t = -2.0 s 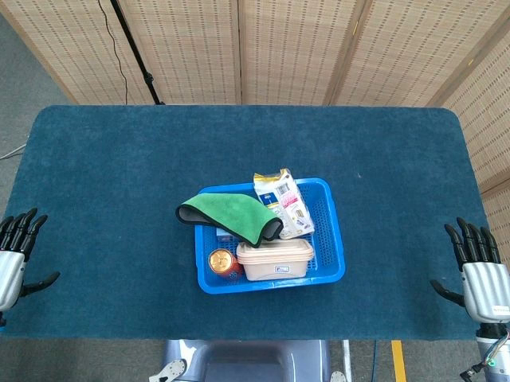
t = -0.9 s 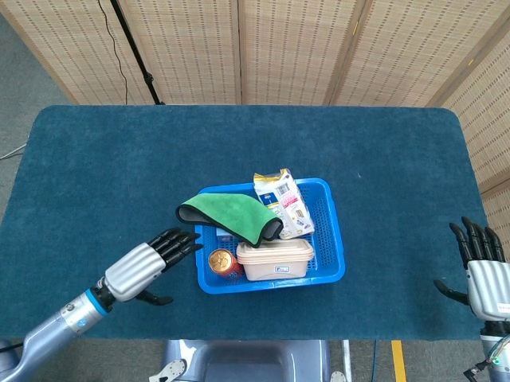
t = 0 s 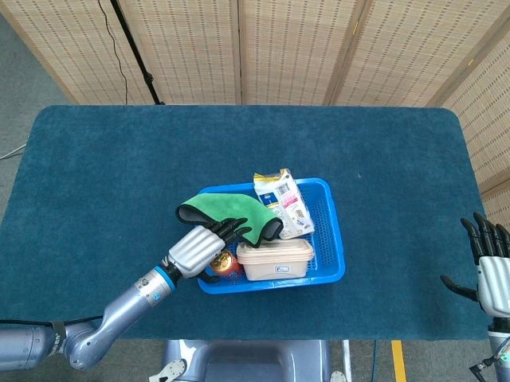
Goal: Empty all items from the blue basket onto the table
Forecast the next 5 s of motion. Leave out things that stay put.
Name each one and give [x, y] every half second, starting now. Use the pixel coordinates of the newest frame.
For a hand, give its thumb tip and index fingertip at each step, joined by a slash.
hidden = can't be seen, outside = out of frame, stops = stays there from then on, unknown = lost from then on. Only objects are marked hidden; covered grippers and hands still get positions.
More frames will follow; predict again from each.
orange drink can: [227, 264] [230, 259] [232, 243] [176, 205] [139, 191] [145, 209] [139, 194] stops
green cloth: [233, 216] [233, 216] [233, 216] [233, 216] [233, 216] [233, 216] [233, 216] [233, 216] [233, 216] [233, 216] [221, 228]
beige lidded container: [275, 259] [280, 259] [287, 258] stops
left robot hand: [220, 279]/[251, 228] [225, 268]/[239, 241] [224, 254]/[238, 227] [169, 217]/[176, 186] [133, 201]/[137, 172] [132, 209]/[138, 161] [157, 229]/[171, 177] [221, 254]/[246, 210] [245, 251]/[268, 208] [245, 245]/[265, 204] [243, 231]/[252, 211]
right robot hand: [441, 276]/[461, 219] [441, 276]/[461, 219] [441, 277]/[461, 220] [436, 280]/[451, 222] [431, 281]/[445, 224] [431, 281]/[444, 224] [433, 282]/[447, 224] [435, 280]/[451, 222] [439, 279]/[457, 220] stops

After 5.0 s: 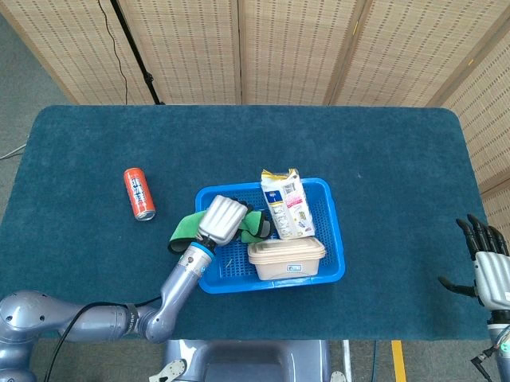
green cloth: [221, 228] [199, 205] [141, 172] [127, 168] [132, 174] stops
small light blue box: hidden [229, 223] [229, 223] [229, 223] [229, 223] [229, 223] [229, 223] [230, 226] [229, 226] [198, 206] [146, 212]
left robot hand: [243, 231]/[252, 211] [216, 204]/[226, 181] [146, 174]/[149, 145] [131, 184]/[135, 133] [165, 227]/[180, 168] [199, 252]/[220, 198] [218, 256]/[237, 204] [228, 255]/[245, 203] [230, 249]/[244, 203] [200, 228]/[211, 183] [147, 233]/[157, 189]
right robot hand: [439, 278]/[457, 220] [437, 279]/[454, 220] [432, 282]/[446, 223] [429, 283]/[442, 224] [429, 284]/[442, 225] [430, 284]/[442, 225] [431, 284]/[443, 225] [433, 283]/[446, 224] [434, 283]/[448, 223] [433, 284]/[447, 225] [429, 285]/[441, 227]

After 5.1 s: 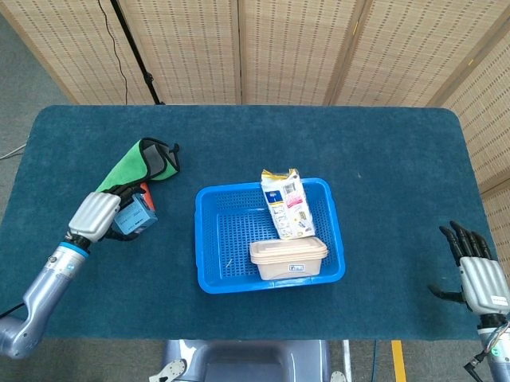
small light blue box: [135, 216] [144, 233] stops
white and yellow packet: [288, 204] [288, 204] [288, 204] [288, 204] [288, 204] [284, 205] [278, 193] [287, 178] [300, 142] [350, 146] [319, 153]
beige lidded container: [288, 258] [288, 258] [288, 258] [288, 258] [288, 258] [288, 258] [285, 251] [282, 241] stops
blue plastic basket: [269, 236] [269, 236] [269, 236] [269, 236] [269, 236] [269, 236] [265, 232] [265, 226] stops
left robot hand: [136, 236]/[146, 192] [123, 248]/[134, 189] [70, 254]/[57, 191] [60, 257]/[43, 194] [63, 256]/[46, 194] [63, 255]/[46, 193] [63, 256]/[47, 193] [65, 259]/[50, 197] [69, 262]/[57, 200] stops
right robot hand: [428, 286]/[440, 227] [426, 286]/[438, 226] [390, 259]/[390, 196] [337, 223]/[334, 165] [296, 199]/[294, 146] [279, 194]/[280, 169] [275, 182]/[281, 164] [285, 170]/[293, 154] [303, 136]/[317, 119] [349, 137]/[363, 122] [322, 167]/[329, 104]

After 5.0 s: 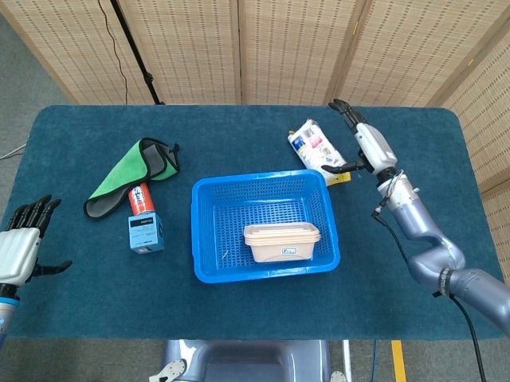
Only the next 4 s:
beige lidded container: [282, 241] [282, 241] [282, 241] [282, 241] [277, 238] [292, 181] [348, 141] [368, 145] [361, 150]
right robot hand: [322, 167]/[329, 104] [303, 237]/[284, 179] [287, 260]/[263, 209] [284, 252]/[269, 224] [279, 240]/[268, 223] [299, 187]/[290, 169] [353, 146]/[349, 128] [368, 154]/[367, 122] [356, 168]/[358, 115]

